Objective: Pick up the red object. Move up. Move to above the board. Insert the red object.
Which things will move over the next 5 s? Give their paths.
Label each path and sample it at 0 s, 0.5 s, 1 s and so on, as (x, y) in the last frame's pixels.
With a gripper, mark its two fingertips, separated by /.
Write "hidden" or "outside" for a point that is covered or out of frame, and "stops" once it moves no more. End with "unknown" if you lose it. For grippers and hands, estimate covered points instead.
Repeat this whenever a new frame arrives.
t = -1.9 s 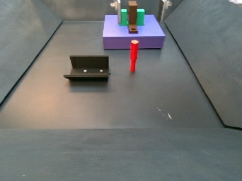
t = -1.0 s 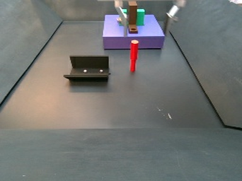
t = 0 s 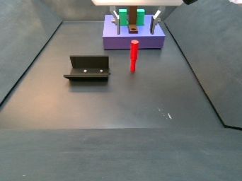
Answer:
red peg: (134, 55) (134, 55) (134, 55) (134, 55) (134, 55) (134, 55) (136, 55) (136, 54) (135, 54) (133, 52) (136, 26)
gripper: (119, 32)/(149, 32) (120, 34)/(150, 34) (120, 32)/(149, 32) (120, 35)/(149, 35) (120, 51)/(148, 50) (121, 53)/(148, 53) (129, 53)/(141, 53) (130, 52)/(142, 52) (127, 52)/(140, 51) (126, 52)/(138, 52) (127, 26)/(141, 26)

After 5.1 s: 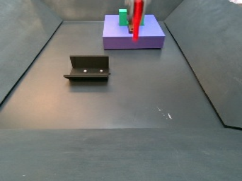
red peg: (137, 19) (138, 2) hidden hidden hidden (122, 2) (124, 6) (129, 8) (130, 10) (131, 12) (132, 15)
gripper: (128, 13)/(143, 13) outside outside outside outside outside outside outside (124, 4)/(135, 3) (125, 8)/(135, 8) (127, 11)/(137, 10)

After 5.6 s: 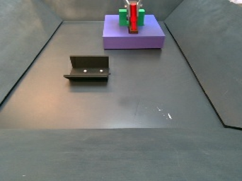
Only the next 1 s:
red peg: (133, 17) (133, 22) (132, 24)
gripper: (128, 14)/(138, 14) (127, 20)/(137, 20) (126, 24)/(136, 24)

